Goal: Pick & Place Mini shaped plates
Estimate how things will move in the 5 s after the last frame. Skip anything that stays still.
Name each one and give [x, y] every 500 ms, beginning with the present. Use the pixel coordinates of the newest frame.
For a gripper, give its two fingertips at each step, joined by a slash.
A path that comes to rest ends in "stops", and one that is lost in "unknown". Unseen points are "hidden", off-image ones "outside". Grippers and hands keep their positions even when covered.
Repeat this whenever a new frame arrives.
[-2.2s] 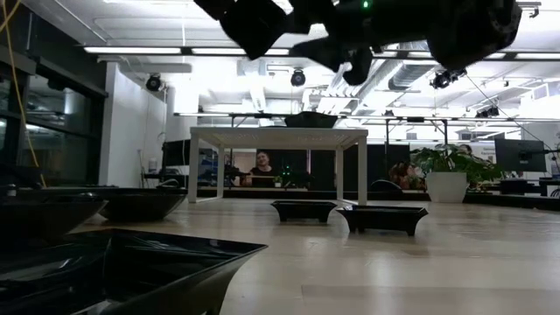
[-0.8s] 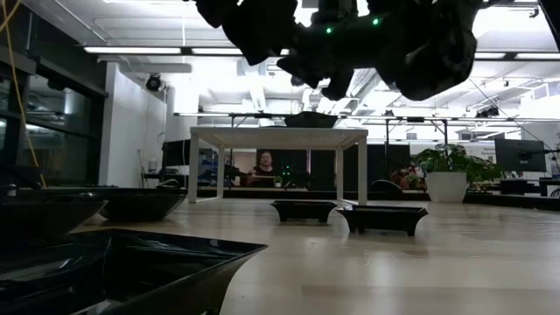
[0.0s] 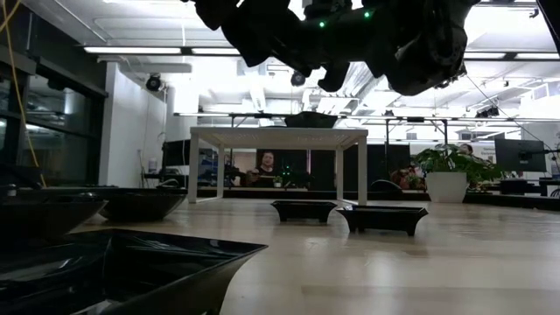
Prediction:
black square bowl: [255, 33] [254, 33] [250, 36] [252, 37] [264, 35] [310, 34] [323, 54] [314, 77] [316, 91] [315, 100] [307, 99]
robot's left gripper: [236, 13]/[236, 13] [236, 14]/[236, 14] [239, 8]/[245, 18] outside outside [171, 1]/[177, 13] [156, 19]/[162, 30] [146, 48]/[152, 59] [140, 64]/[147, 75] [141, 63]/[149, 74] [142, 58]/[150, 68]
robot's right gripper: [261, 41]/[271, 50] [267, 47]/[268, 47] [266, 45]/[266, 45] [273, 49]/[273, 49] [276, 40]/[276, 40] [327, 36]/[327, 36] [329, 61]/[329, 61] [322, 84]/[322, 84] [328, 102]/[328, 102] [326, 106]/[326, 106] [318, 110]/[318, 110]

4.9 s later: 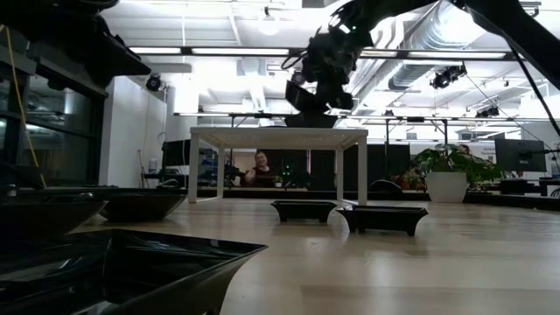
black square bowl: [306, 98] [312, 101] [312, 105] [311, 111] [309, 116] [308, 117] [308, 118] [308, 118] [311, 118] [321, 119] [321, 119]
robot's right gripper: [315, 108]/[315, 108] [321, 109]/[321, 109] [323, 114]/[323, 114] [323, 113]/[323, 113] [321, 112]/[323, 114] [324, 108]/[326, 112] [295, 81]/[294, 84] [272, 99]/[271, 101] [279, 124]/[278, 125] [275, 118]/[274, 119] [306, 60]/[306, 61]

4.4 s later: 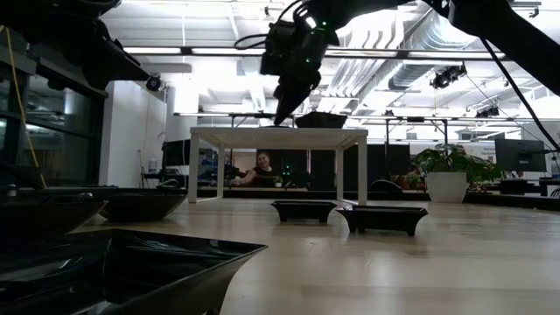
robot's left gripper: [141, 65]/[149, 75] [141, 67]/[148, 77] [140, 72]/[146, 82] [135, 87]/[140, 96] [137, 87]/[142, 96] [140, 90]/[144, 98] [138, 95]/[140, 104] [137, 97]/[139, 106] stops
robot's right gripper: [277, 123]/[276, 124] [296, 68]/[296, 69] [335, 55]/[333, 59] [343, 87]/[340, 90] [355, 119]/[352, 121] [397, 129]/[393, 134] [479, 138]/[469, 143] outside outside outside outside

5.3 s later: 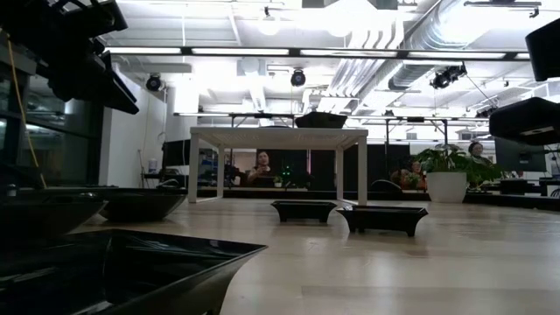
small shallow black dish: hidden hidden hidden hidden [427, 95] [294, 63] [246, 71] [236, 102] [230, 95] [225, 83] [227, 87]
robot's left gripper: [136, 100]/[138, 108] [136, 99]/[138, 108] [136, 99]/[138, 108] [137, 99]/[139, 108] [136, 101]/[137, 109] [137, 101]/[138, 109] [137, 101]/[138, 110] [136, 104]/[136, 112] [134, 107]/[134, 115] [132, 110]/[132, 117] [125, 115]/[123, 123]
robot's right gripper: outside outside outside outside [412, 85]/[412, 85] [288, 56]/[288, 56] [253, 64]/[253, 64] [251, 103]/[251, 103] [240, 91]/[240, 91] [240, 84]/[240, 84] [240, 78]/[240, 78]

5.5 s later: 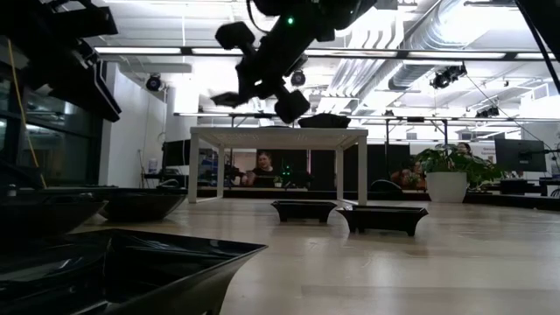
small shallow black dish: [228, 100] [228, 119] [232, 123] stops
robot's right gripper: [242, 100]/[242, 100] [241, 119]/[241, 119] [244, 118]/[246, 121] [241, 111]/[249, 119] [240, 87]/[250, 93] [263, 7]/[273, 8] outside [354, 23]/[356, 29] [372, 86]/[371, 88] [398, 168]/[395, 172] [384, 176]/[380, 184]

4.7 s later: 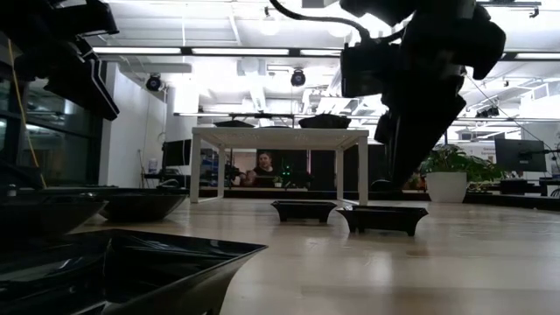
black footed square plate: [382, 219] [382, 219] [382, 219] [391, 219] [382, 195] [346, 148] [302, 96] [259, 45] [255, 36] [252, 30] [253, 29]
robot's left gripper: [119, 111]/[116, 115] [120, 110]/[117, 115] [120, 115]/[117, 120] [119, 115]/[116, 120] [119, 115]/[116, 120] [119, 115]/[116, 120] [120, 115]/[117, 120] [142, 96]/[143, 100] [189, 19]/[197, 22] [214, 29]/[227, 30] [230, 34]/[242, 31]
robot's right gripper: [396, 183]/[393, 187] [388, 194]/[383, 202] [391, 219]/[387, 224] [391, 222]/[389, 224] [382, 192]/[382, 193] [333, 110]/[333, 111] [278, 62]/[278, 62] [271, 50]/[272, 50] [273, 31]/[274, 31] [267, 29]/[267, 29] [267, 29]/[267, 29]

